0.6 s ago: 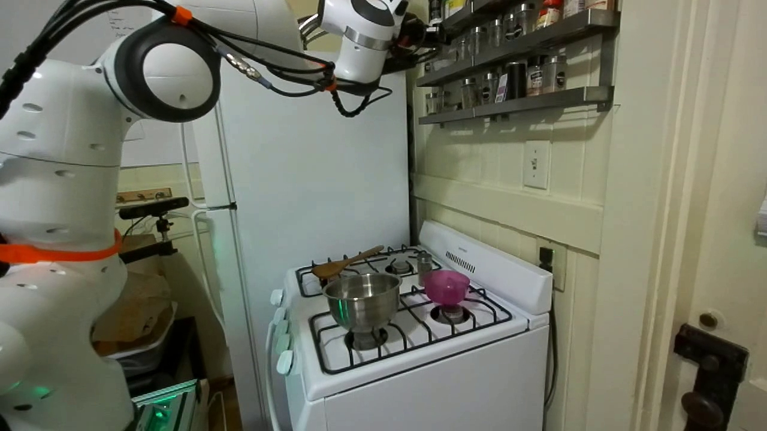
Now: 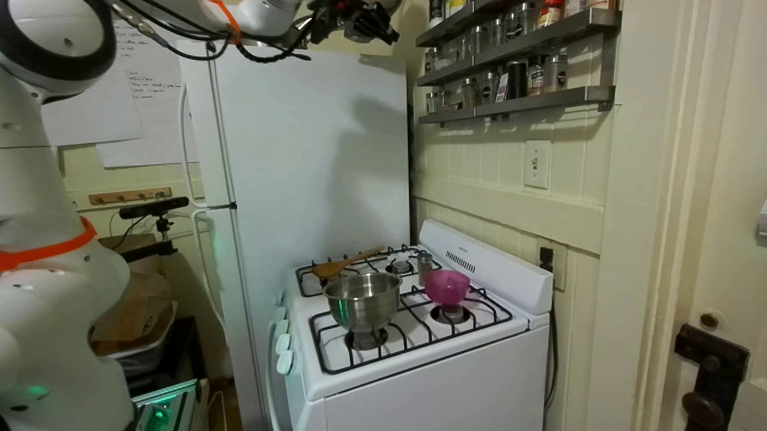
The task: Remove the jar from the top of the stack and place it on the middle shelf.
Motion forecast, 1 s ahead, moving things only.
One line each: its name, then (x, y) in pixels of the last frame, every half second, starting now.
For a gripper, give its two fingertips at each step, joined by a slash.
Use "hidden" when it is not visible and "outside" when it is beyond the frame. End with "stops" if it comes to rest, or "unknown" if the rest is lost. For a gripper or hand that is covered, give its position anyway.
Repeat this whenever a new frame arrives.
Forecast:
gripper: (398, 38)/(393, 41) (336, 20)/(329, 32) (326, 43)/(326, 54)

